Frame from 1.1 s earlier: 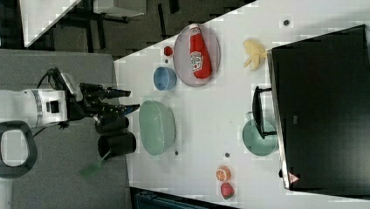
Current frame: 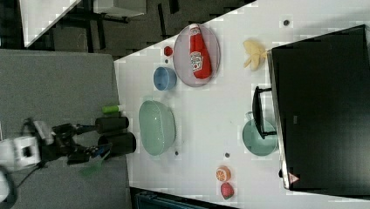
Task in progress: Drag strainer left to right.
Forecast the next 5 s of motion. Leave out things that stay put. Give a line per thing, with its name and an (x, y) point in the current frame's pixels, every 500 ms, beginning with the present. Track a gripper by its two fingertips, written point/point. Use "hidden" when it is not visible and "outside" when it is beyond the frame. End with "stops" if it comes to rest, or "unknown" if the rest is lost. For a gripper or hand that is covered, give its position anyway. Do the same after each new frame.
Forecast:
green oval strainer: (157, 127) (157, 127) (157, 127) (157, 127) (160, 127) (164, 127) (168, 127) (176, 127) (185, 126) (195, 126) (207, 126)
black robot gripper: (98, 127)/(112, 146) (120, 132)/(127, 150) (139, 128)/(143, 149) (157, 122)/(160, 146) (164, 119)/(166, 143) (168, 116)/(170, 141) (172, 114)/(174, 139) (181, 112)/(183, 138) (191, 111)/(193, 138) (202, 110)/(204, 138) (217, 110)/(219, 138)

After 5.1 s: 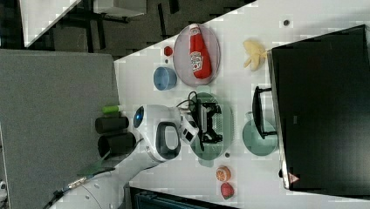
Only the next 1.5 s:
black robot gripper: (220, 110)/(222, 139) (225, 110)/(227, 137) (216, 114)/(220, 140) (162, 127)/(172, 153)

